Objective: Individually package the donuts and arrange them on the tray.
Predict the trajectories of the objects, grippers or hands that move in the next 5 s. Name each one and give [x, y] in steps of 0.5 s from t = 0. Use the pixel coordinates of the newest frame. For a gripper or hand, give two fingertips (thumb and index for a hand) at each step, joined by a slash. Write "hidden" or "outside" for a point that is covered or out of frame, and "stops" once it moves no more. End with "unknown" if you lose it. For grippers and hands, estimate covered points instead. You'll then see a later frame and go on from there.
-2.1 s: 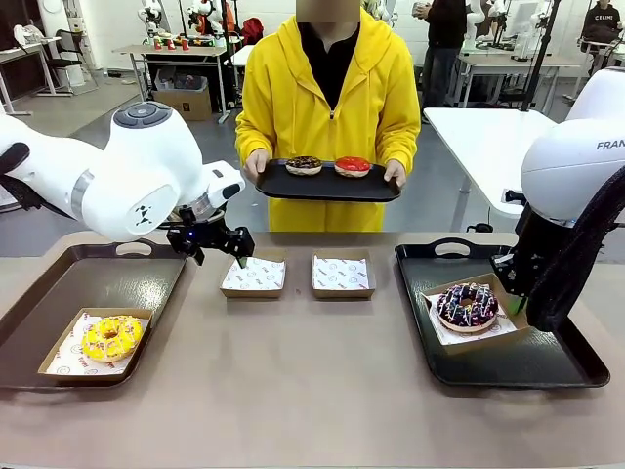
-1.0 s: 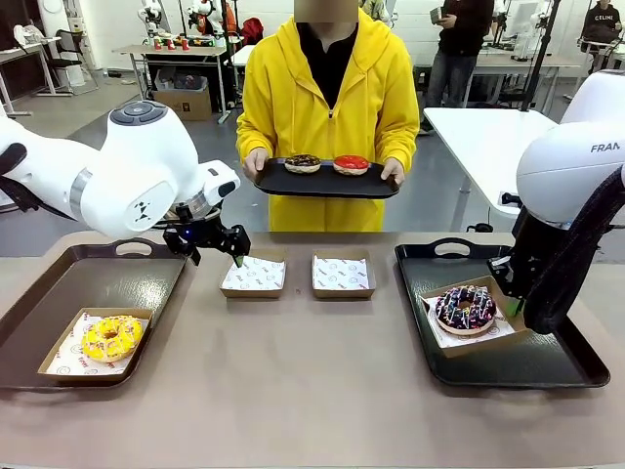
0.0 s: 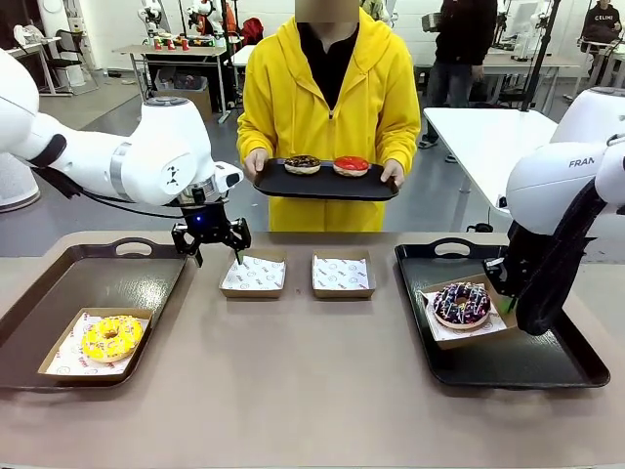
purple drizzled donut: [462, 305] [465, 313] [465, 323] [465, 324] [469, 333] stops
paper-lined cardboard box: [468, 312] [471, 318] [471, 328] [471, 329] [473, 339] stops
paper-lined cardboard box: [254, 275] [254, 275] [254, 275] [254, 275] [254, 275] [254, 275] [254, 275] [254, 275] [257, 275] [259, 268] [261, 239]
hand on the left: [259, 170]/[256, 182] [260, 170]/[257, 182] [260, 171]/[257, 183] [260, 171]/[257, 183] [260, 171]/[257, 183] [260, 170]/[257, 182] [260, 168]/[257, 180] [260, 168]/[257, 180] [260, 169]/[257, 181] [260, 169]/[256, 180] [264, 157]/[257, 170]
robot's left gripper: [239, 262]/[202, 264] [242, 266]/[205, 269] [245, 272]/[208, 273] [247, 272]/[210, 273] [248, 271]/[211, 272] [251, 265]/[212, 267] [245, 270]/[218, 271] [241, 273]/[223, 274] [233, 274]/[232, 274] [232, 268]/[232, 268] [229, 223]/[228, 223]
robot's right gripper: [505, 310]/[505, 310] [508, 317]/[507, 317] [508, 327]/[508, 326] [508, 329]/[508, 329] [534, 327]/[486, 322] [534, 328]/[485, 322] [537, 328]/[484, 321] [537, 328]/[485, 322] [537, 328]/[485, 322] [538, 327]/[485, 321] [580, 303]/[538, 273]

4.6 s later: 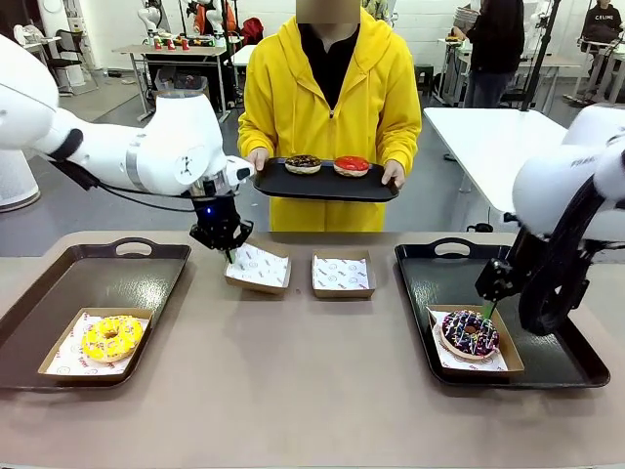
paper-lined cardboard box: [259, 266] [261, 233] [262, 214] [262, 215] [262, 215] [262, 216] [262, 217] [262, 218] [250, 217] [201, 226] [142, 245]
chocolate sprinkle donut: [303, 164] [303, 165] [303, 165] [303, 162] [296, 150] [286, 176] [276, 203] [270, 219] [258, 218] [210, 227] [154, 246]
red glazed donut: [352, 166] [351, 166] [351, 166] [352, 167] [351, 167] [351, 168] [351, 168] [348, 170] [338, 172] [329, 171] [331, 171]
small black serving tray: [326, 180] [326, 180] [325, 181] [325, 182] [323, 181] [323, 181] [322, 182] [320, 183] [313, 185] [304, 185] [304, 185]
hand on the left: [260, 169]/[256, 180] [265, 154]/[257, 167] [280, 153]/[278, 162] [299, 165]/[318, 163] [289, 150]/[310, 147] [286, 151]/[293, 153] [283, 153]/[277, 159] [270, 160]/[260, 169] [247, 172]/[242, 181] [236, 174]/[231, 183] [237, 174]/[233, 185]
hand on the right: [384, 183]/[394, 191] [384, 183]/[394, 191] [385, 184]/[394, 192] [385, 185]/[394, 193] [385, 186]/[393, 194] [384, 186]/[393, 194] [384, 186]/[393, 194] [381, 188]/[391, 196] [373, 188]/[383, 196] [365, 187]/[375, 194] [366, 187]/[377, 194]
robot's left gripper: [232, 261]/[231, 261] [229, 217]/[229, 217] [232, 209]/[232, 209] [232, 210]/[231, 210] [232, 210]/[231, 210] [232, 210]/[231, 210] [232, 210]/[231, 210] [232, 210]/[231, 210] [230, 209]/[230, 209] [171, 214]/[170, 214] [103, 237]/[102, 237]
robot's right gripper: [539, 324]/[487, 316] [595, 297]/[559, 262] outside outside outside outside outside outside outside [579, 228]/[566, 188] [490, 223]/[460, 198]

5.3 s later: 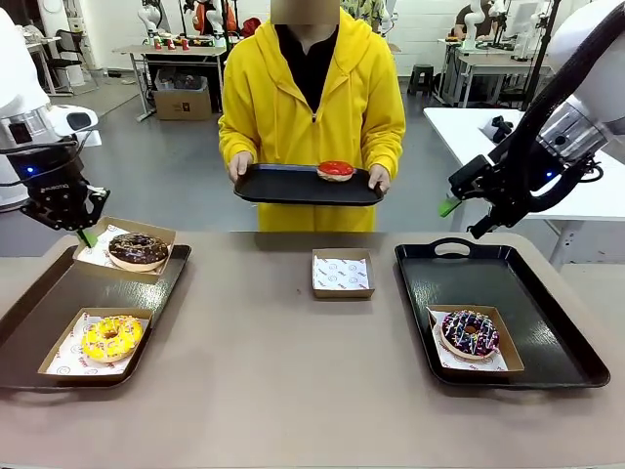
paper-lined cardboard box: [126, 250] [127, 248] [110, 245] [75, 253] [70, 262] [70, 260] [74, 260] [77, 261] [85, 261] [88, 267] [87, 280]
chocolate sprinkle donut: [138, 251] [140, 250] [121, 247] [88, 256] [83, 265] [83, 262] [86, 263] [89, 263] [96, 263] [98, 270] [94, 280]
red glazed donut: [336, 171] [348, 168] [348, 167] [347, 166] stops
small black serving tray: [309, 185] [321, 182] [321, 180] [320, 179] stops
hand on the left: [241, 174]/[237, 185] [254, 171]/[250, 182] [255, 168]/[251, 179] [255, 166]/[250, 178] stops
hand on the right: [371, 187]/[381, 194] [384, 183]/[393, 191] [383, 181]/[393, 189] [382, 180]/[392, 189] [379, 180]/[389, 189] outside outside outside outside outside outside
robot's left gripper: [91, 245]/[90, 245] [93, 243]/[92, 243] [89, 240]/[88, 240] [43, 245]/[43, 245] [37, 253]/[37, 253] [37, 252]/[37, 252] [38, 252]/[37, 252] [40, 255]/[40, 255] [55, 255]/[55, 255] [76, 250]/[37, 253] [78, 251]/[36, 255]
robot's right gripper: [472, 235]/[440, 214] [476, 231]/[444, 209] [469, 233]/[433, 218] [415, 239]/[375, 241] [404, 251]/[365, 255] [388, 257]/[350, 259] [388, 257]/[350, 260] [391, 264]/[353, 264] [390, 273]/[352, 272] [370, 275]/[361, 275] [366, 271]/[364, 271]

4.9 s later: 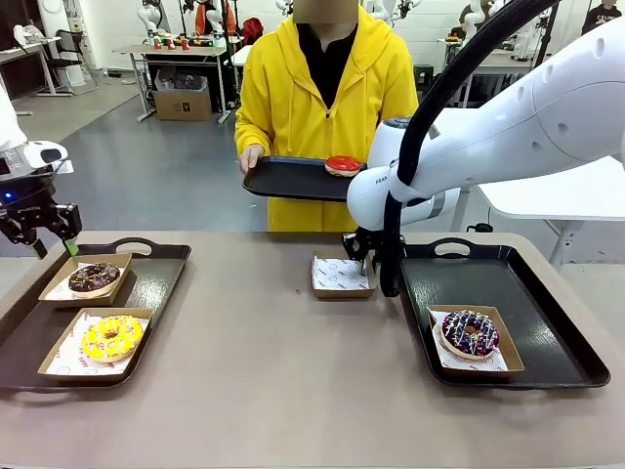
paper-lined cardboard box: [343, 275] [342, 276] [339, 266] [336, 223] [334, 199] [332, 190] stops
red glazed donut: [343, 166] [342, 164] [341, 163] [340, 162] [340, 162] [339, 161] [338, 163] [328, 147] [322, 158] [324, 177] [327, 184]
hand on the left: [251, 167]/[246, 177] [250, 164]/[245, 175] [249, 162]/[244, 173] [248, 162]/[243, 172] [248, 159]/[239, 174] [294, 156]/[299, 160] [328, 161]/[346, 157] [321, 152]/[341, 150] [317, 167]/[337, 159] [298, 181]/[309, 176] [263, 178]/[260, 186]
robot's left gripper: [78, 250]/[35, 254] [80, 251]/[36, 256] [67, 240]/[24, 252] [18, 226]/outside outside outside stops
robot's right gripper: [366, 272]/[365, 272] [365, 270]/[365, 270] [366, 264]/[366, 264] [366, 213]/[366, 213] [365, 189]/[365, 189] [364, 178]/[364, 178] stops

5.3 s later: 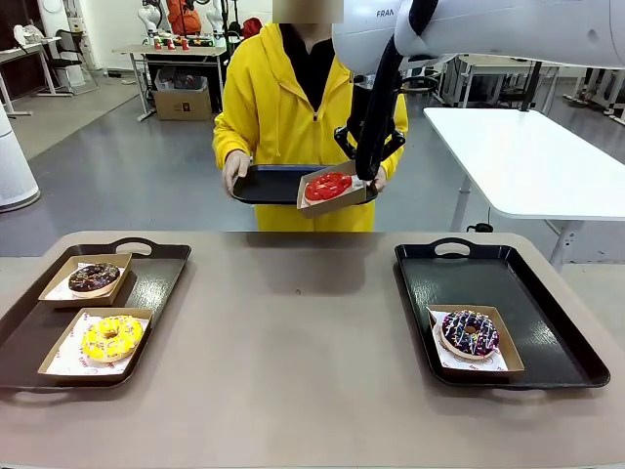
paper-lined cardboard box: [331, 190] [379, 198] [431, 213] [463, 221] [466, 219] [464, 227] [460, 242] [456, 258] [454, 264] stops
red glazed donut: [328, 189] [373, 198] [424, 215] [455, 225] [458, 223] [457, 231] [453, 245] [449, 260] [448, 266] stops
small black serving tray: [305, 185] [303, 185] [305, 183] [323, 178] [367, 167] [401, 158] [429, 150] [456, 143] [482, 145] [510, 154] [526, 168]
hand on the left: [242, 176]/[231, 192] [238, 178]/[233, 188] [238, 178]/[233, 188] [259, 176]/[257, 186] [313, 171]/[315, 182] [365, 165]/[369, 176] [415, 159]/[419, 170] [465, 152]/[468, 164] [499, 153]/[502, 166] [525, 160]/[527, 174] [541, 183]/[546, 195]
hand on the right: [371, 184]/[377, 192] [368, 183]/[376, 190] [368, 180]/[376, 187] [380, 172]/[386, 178] [411, 154]/[409, 161] [430, 142]/[426, 148] [441, 133]/[437, 139] [452, 125]/[448, 131] [470, 126]/[465, 131] [493, 135]/[487, 138] [507, 142]/[499, 148]
robot's right gripper: [364, 177]/[364, 177] [442, 147]/[441, 147] [504, 188]/[503, 188] [491, 209]/[491, 209] [495, 203]/[494, 203] [494, 241]/[494, 241] [486, 252]/[486, 252] [481, 258]/[477, 257] [487, 249]/[472, 246] [516, 228]/[489, 220] [571, 230]/[555, 208]

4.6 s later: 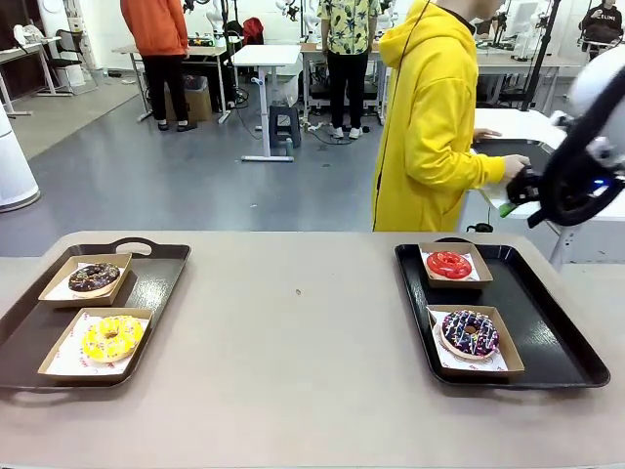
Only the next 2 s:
small black serving tray: [515, 157] [528, 171] stops
hand on the left: [530, 161]/[532, 176] [544, 189]/[550, 199] [547, 191]/[557, 200] stops
hand on the right: [501, 134]/[493, 140] [509, 144]/[500, 150] [511, 148]/[502, 153] stops
robot's right gripper: [525, 225]/[498, 215] [582, 234]/[569, 210] [587, 262]/[585, 229] [590, 272]/[596, 235] [589, 270]/[595, 234]

